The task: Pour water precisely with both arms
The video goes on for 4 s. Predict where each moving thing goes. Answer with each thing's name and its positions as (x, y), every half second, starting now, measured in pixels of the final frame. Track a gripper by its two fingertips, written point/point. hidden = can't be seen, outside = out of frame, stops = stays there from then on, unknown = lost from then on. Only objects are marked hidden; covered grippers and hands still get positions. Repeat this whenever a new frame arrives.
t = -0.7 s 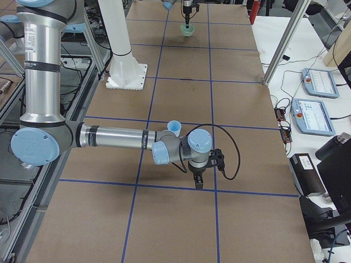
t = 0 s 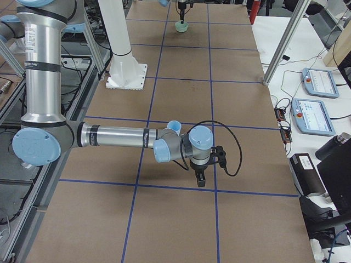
robot's left gripper: (180, 25)/(179, 26) (184, 19)/(183, 23) (191, 16)/(190, 19) (200, 3)/(198, 8) outside/(197, 3) outside/(195, 2) stops
robot's right gripper: (196, 166)/(200, 183) (197, 166)/(200, 184) (196, 167)/(200, 185) (196, 166)/(199, 184) (194, 155)/(195, 174) stops

